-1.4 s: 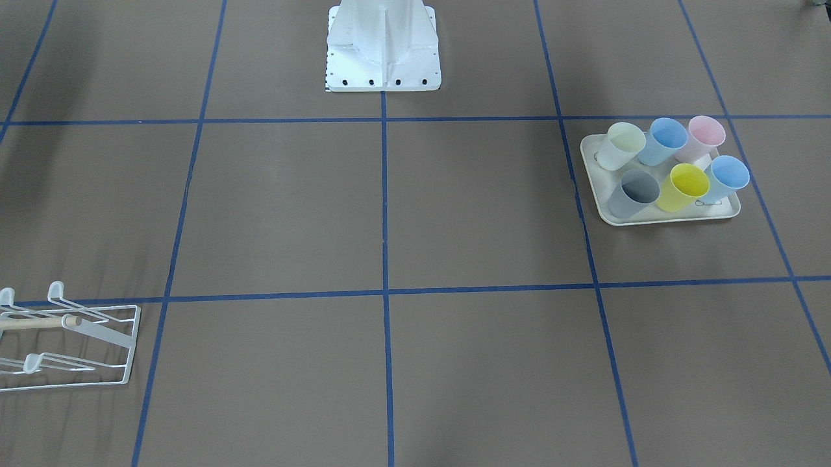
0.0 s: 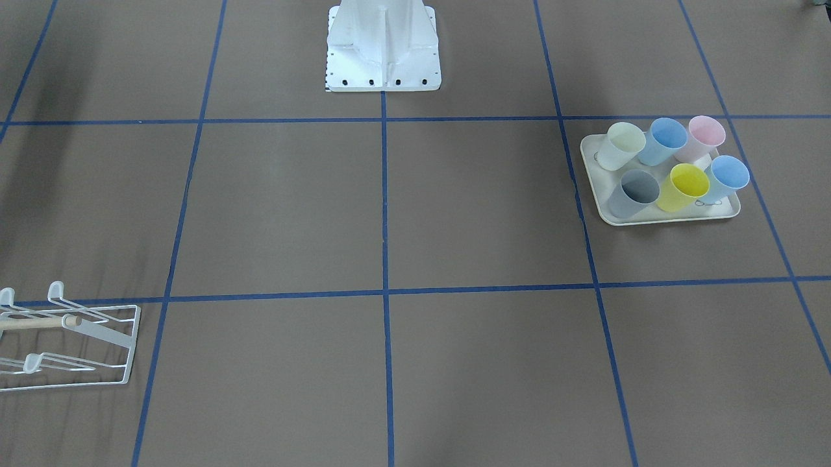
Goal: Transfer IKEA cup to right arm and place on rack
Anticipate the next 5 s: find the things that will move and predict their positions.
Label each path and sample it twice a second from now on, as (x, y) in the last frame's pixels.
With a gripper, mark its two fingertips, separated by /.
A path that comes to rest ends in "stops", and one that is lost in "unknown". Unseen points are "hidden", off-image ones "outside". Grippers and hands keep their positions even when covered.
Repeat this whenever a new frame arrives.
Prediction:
yellow cup: (683, 187) (683, 187) (683, 187) (683, 187) (683, 187) (683, 187) (681, 186) (680, 184) (678, 183) (694, 182) (711, 181)
robot's left gripper: outside outside outside outside/(789, 147) (790, 188)/(742, 161) (755, 194)/(711, 168) (731, 196)/(693, 170) (708, 192)/(690, 180) (702, 192)/(693, 186) (703, 194)/(702, 193) (754, 199)/(753, 198)
robot's right gripper: outside outside outside outside (32, 120)/outside (89, 126)/(42, 145) (101, 125)/(55, 145) (101, 125)/(55, 145) (101, 125)/(55, 145) (113, 130)/(68, 152) (135, 143)/(86, 171)

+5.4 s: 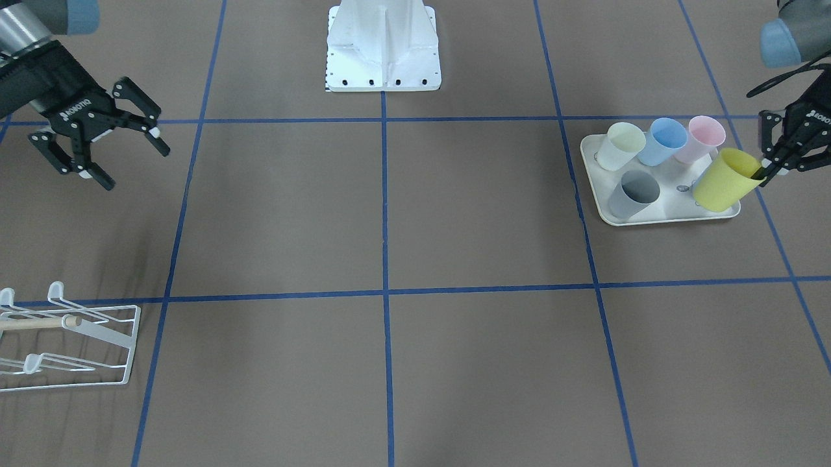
yellow cup: (726, 180) (649, 140) (573, 100) (513, 89) (452, 77) (400, 68) (396, 73) (394, 77) stops
robot's left gripper: (749, 168)/(748, 168) (665, 132)/(664, 131) (548, 89)/(548, 88) (475, 78)/(475, 77) (437, 76)/(437, 76) (425, 82)/(424, 82) (418, 83)/(417, 83) (417, 92)/(417, 91) (418, 96)/(417, 95) stops
robot's right gripper: (210, 169)/(159, 203) (316, 153)/(271, 188) (370, 115)/(337, 152) (387, 98)/(363, 137) (390, 85)/(370, 124) (393, 78)/(373, 118) (393, 76)/(374, 116) stops

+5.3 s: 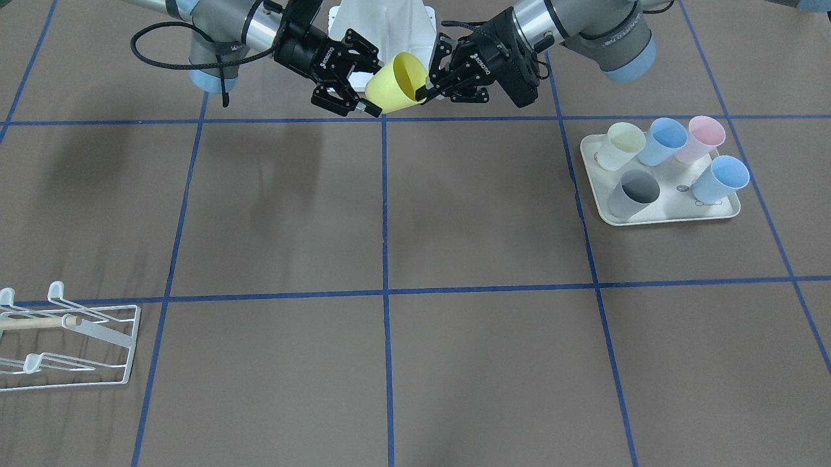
yellow cup: (396, 83) (394, 88) (382, 107) (346, 161) (278, 229) (174, 259) (64, 269) (0, 275) hidden hidden hidden
robot's left gripper: (419, 98)/(418, 98) (428, 104)/(415, 90) (477, 132)/(442, 96) (555, 162)/(518, 131) (661, 174)/(619, 146) (697, 169)/(653, 141) stops
robot's right gripper: (394, 83)/(381, 111) (392, 85)/(379, 113) (382, 101)/(367, 128) (346, 153)/(326, 177) (278, 225)/(253, 245) (127, 249)/(94, 270) outside outside outside outside outside

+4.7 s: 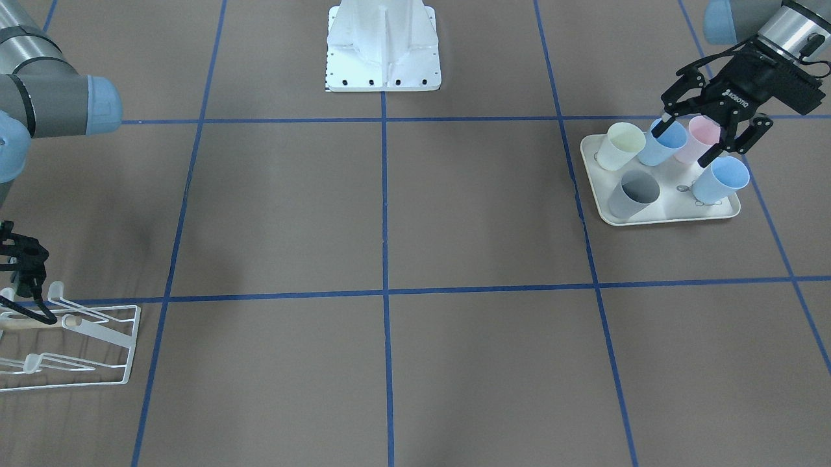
yellow cup: hidden hidden hidden (5, 355) (17, 367) (19, 373) (18, 376) stops
robot's left gripper: (698, 164)/(655, 136) (698, 164)/(655, 136) (698, 164)/(655, 137) (698, 164)/(654, 137) (698, 164)/(654, 136) (698, 164)/(655, 137) (717, 168)/(671, 143) (726, 177)/(677, 157) (696, 183)/(650, 166) (683, 190)/(639, 174) (662, 192)/(635, 182)
robot's right gripper: outside outside outside outside outside outside (24, 308)/outside (119, 257)/(68, 296) (187, 213)/(132, 252) (210, 200)/(158, 239) (213, 199)/(160, 238)

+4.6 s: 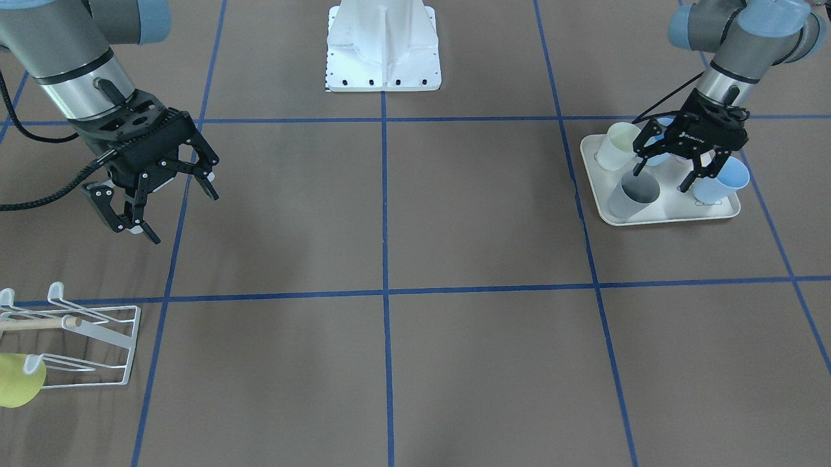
grey cup: (634, 193) (631, 191) (629, 190) (624, 186) (603, 174) (554, 151) (465, 112) (401, 95) (392, 103) stops
robot's left gripper: (680, 190)/(637, 175) (660, 192)/(636, 184) (649, 191)/(648, 190) (659, 189)/(658, 189) (623, 172)/(622, 171) (527, 141)/(526, 140) (450, 104)/(449, 104) (427, 107)/(426, 107) (418, 117)/(417, 116) stops
robot's right gripper: (211, 199)/(159, 239) (213, 198)/(161, 238) (219, 195)/(168, 235) (234, 192)/(187, 232) (288, 186)/(255, 228) (335, 160)/(315, 203) (361, 143)/(345, 184) (377, 122)/(365, 161) (382, 106)/(371, 146) (383, 99)/(371, 139) (384, 101)/(372, 139)

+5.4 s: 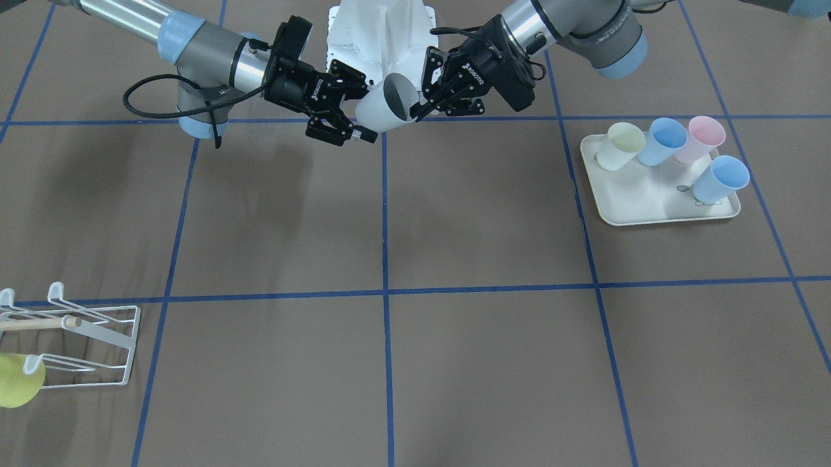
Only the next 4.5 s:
grey cup: (387, 104) (387, 104) (381, 112) (362, 140) (293, 180) (187, 230) (110, 266) hidden hidden hidden
robot's left gripper: (414, 116)/(413, 115) (414, 116)/(413, 115) (428, 124)/(405, 102) (474, 139)/(437, 107) (568, 151)/(529, 122) (599, 152)/(559, 125) (625, 157)/(583, 131) (643, 159)/(599, 134) stops
robot's right gripper: (385, 103)/(375, 137) (386, 107)/(378, 135) (384, 108)/(376, 136) (358, 144)/(345, 171) (303, 214)/(283, 238) (178, 243)/(150, 265) outside outside outside outside

